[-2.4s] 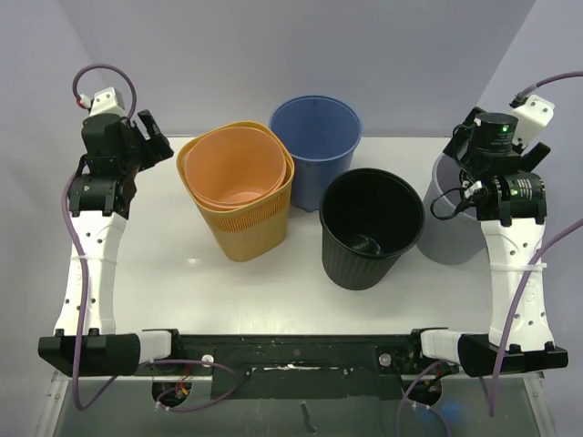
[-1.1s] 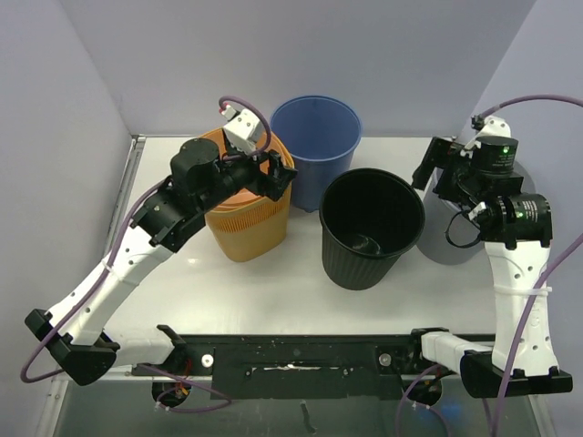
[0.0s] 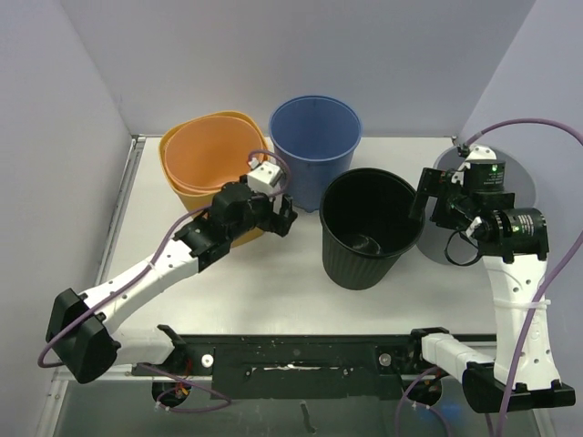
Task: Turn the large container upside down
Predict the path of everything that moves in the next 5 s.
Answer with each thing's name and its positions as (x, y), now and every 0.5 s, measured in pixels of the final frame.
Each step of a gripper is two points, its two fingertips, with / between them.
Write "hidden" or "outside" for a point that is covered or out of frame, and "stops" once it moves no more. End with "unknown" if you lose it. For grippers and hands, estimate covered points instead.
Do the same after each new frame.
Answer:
yellow basket with nested orange bins: (219, 179) (197, 160) (212, 164) (217, 166) (217, 167) (209, 157) stops
robot's left gripper: (271, 201)/(296, 213) (235, 180)/(261, 185) (256, 186)/(280, 193) (267, 230)/(290, 240) (234, 223)/(259, 226) (197, 211)/(222, 205) (201, 211)/(227, 204) (242, 221)/(267, 221) (279, 197)/(303, 201) (256, 197)/(282, 199) (215, 209)/(242, 204)
robot's right gripper: (412, 207)/(449, 216) (408, 216)/(443, 226) (409, 213)/(445, 224) (408, 212)/(444, 223) (407, 213)/(443, 223) (408, 212)/(444, 223) (408, 212)/(444, 223) (407, 206)/(443, 217) (402, 208)/(437, 219) (361, 183)/(395, 184) (311, 239)/(340, 222)

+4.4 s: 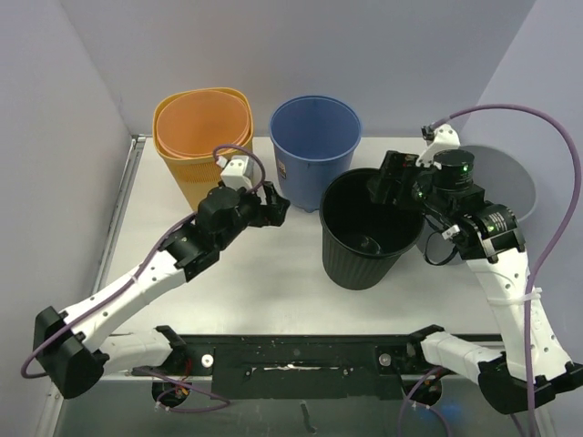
black ribbed bin: (368, 229) (368, 229) (368, 229) (356, 229) (297, 238) (299, 235) (297, 242) (296, 249) (299, 254) (304, 255) (305, 250)
robot's left gripper: (262, 198)/(288, 200) (217, 208)/(245, 203) (218, 213)/(245, 207) (219, 210)/(246, 204) (216, 191)/(243, 183) (207, 197)/(235, 187) (222, 216)/(246, 207) (239, 227)/(261, 219) (246, 232)/(266, 224) (249, 232)/(268, 223) (250, 225)/(268, 216)
robot's right gripper: (368, 183)/(403, 186) (310, 236)/(340, 219) (324, 241)/(329, 238) (323, 233)/(324, 233) (296, 226)/(297, 225) (325, 206)/(326, 206) (338, 223)/(348, 224) (332, 225)/(358, 230) (343, 236)/(365, 239) (351, 238)/(355, 239) (351, 234)/(355, 235)

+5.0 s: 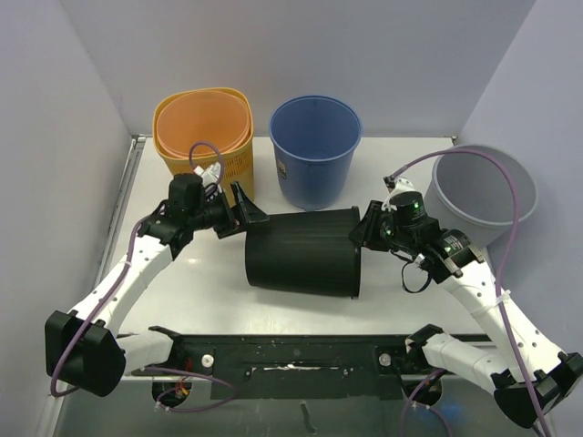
black ribbed bin: (305, 251) (301, 232) (307, 212) (318, 207) (340, 207) (353, 206) (353, 206) (396, 176) (402, 171) (417, 156) (418, 155)
robot's left gripper: (251, 227)/(268, 217) (247, 200)/(263, 189) (265, 175)/(279, 167) (297, 177)/(308, 172) (310, 168)/(322, 167) (302, 175)/(317, 173) (241, 164)/(259, 159) (240, 168)/(260, 162) (243, 168)/(262, 162) (249, 169)/(268, 164) (261, 173)/(280, 169)
robot's right gripper: (351, 235)/(355, 236) (348, 223)/(351, 224) (345, 243)/(348, 244) (343, 258)/(353, 260) (346, 255)/(371, 260) (341, 239)/(369, 238) (283, 254)/(306, 240) (338, 207)/(369, 203) (338, 196)/(369, 193) (356, 155)/(390, 153) (430, 166)/(471, 169)

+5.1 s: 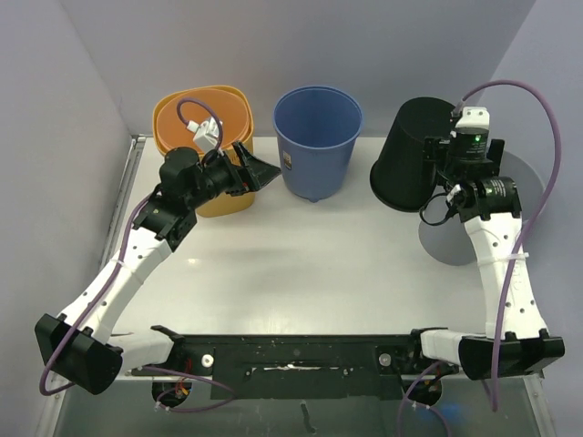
grey bin: (480, 204) (476, 210) (382, 206) (293, 208) (282, 232) (292, 237) (297, 238) (303, 233) (321, 218) (343, 205) (357, 206)
robot's left gripper: (261, 173)/(280, 169) (264, 180)/(282, 176) (249, 185)/(267, 179) (220, 171)/(240, 163) (228, 174)/(248, 167) (238, 195)/(258, 188) (228, 214)/(250, 207) (245, 229)/(260, 217) (263, 189)/(273, 178) (319, 185)/(326, 179) (329, 182)/(335, 179)
robot's right gripper: (434, 170)/(475, 174) (427, 194)/(438, 195) (356, 187)/(357, 187) (304, 186)/(306, 186) (319, 215)/(320, 216) (336, 225)/(349, 228) (342, 224)/(353, 226) (342, 223)/(353, 226) (347, 220)/(360, 225) (351, 252)/(371, 263) (369, 258)/(395, 272)

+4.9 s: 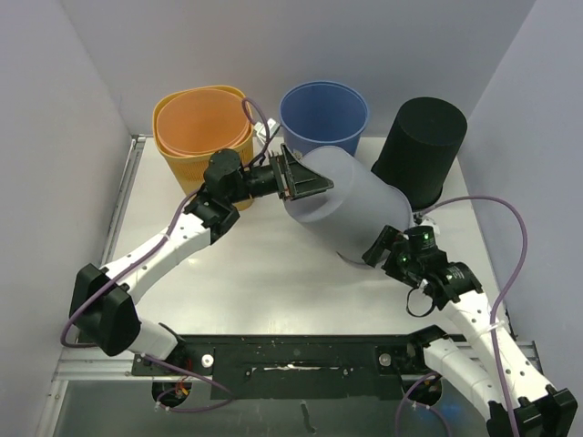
yellow basket with nested orange bins: (207, 151) (207, 151) (207, 151) (207, 151) (207, 151) (207, 151) (203, 141) stops
grey bin: (350, 206) (380, 208) (396, 217) (396, 227) (412, 227) (433, 230) stops
blue bin: (322, 137) (322, 137) (322, 137) (322, 137) (322, 137) (322, 137) (322, 137) (322, 137) (322, 138) (297, 168) (287, 205)
robot's left gripper: (327, 187)/(333, 183) (344, 183)/(350, 179) (329, 170)/(339, 169) (314, 196)/(329, 194) (261, 185)/(282, 183) (266, 158)/(290, 157) (208, 156)/(231, 149) (223, 189)/(244, 186) (220, 203)/(242, 199) (219, 199)/(241, 195) (200, 197)/(225, 191)
robot's right gripper: (365, 256)/(389, 270) (374, 263)/(401, 279) (393, 233)/(424, 250) (364, 176)/(395, 181) (333, 178)/(364, 183) (346, 183)/(379, 188) (321, 143)/(353, 146) (297, 129)/(328, 118) (294, 150)/(310, 137) (281, 154)/(282, 153) (297, 184)/(298, 184)

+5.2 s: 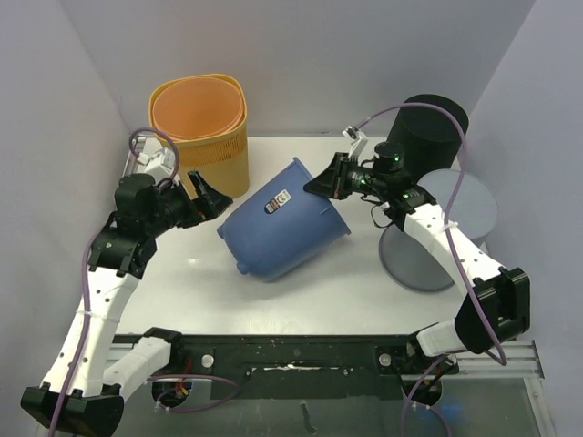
robot's left gripper: (208, 207)/(231, 199) (216, 223)/(237, 212) (227, 238)/(245, 226) (229, 236)/(245, 225) (224, 231)/(241, 219) (226, 232)/(242, 219) (228, 232)/(240, 216) (230, 223)/(238, 206) (233, 174)/(239, 161) (222, 218)/(237, 205) (228, 256)/(242, 242)
robot's right gripper: (306, 187)/(307, 187) (308, 195)/(327, 194) (315, 196)/(337, 194) (333, 188)/(340, 188) (332, 191)/(339, 191) (330, 196)/(333, 196) stops

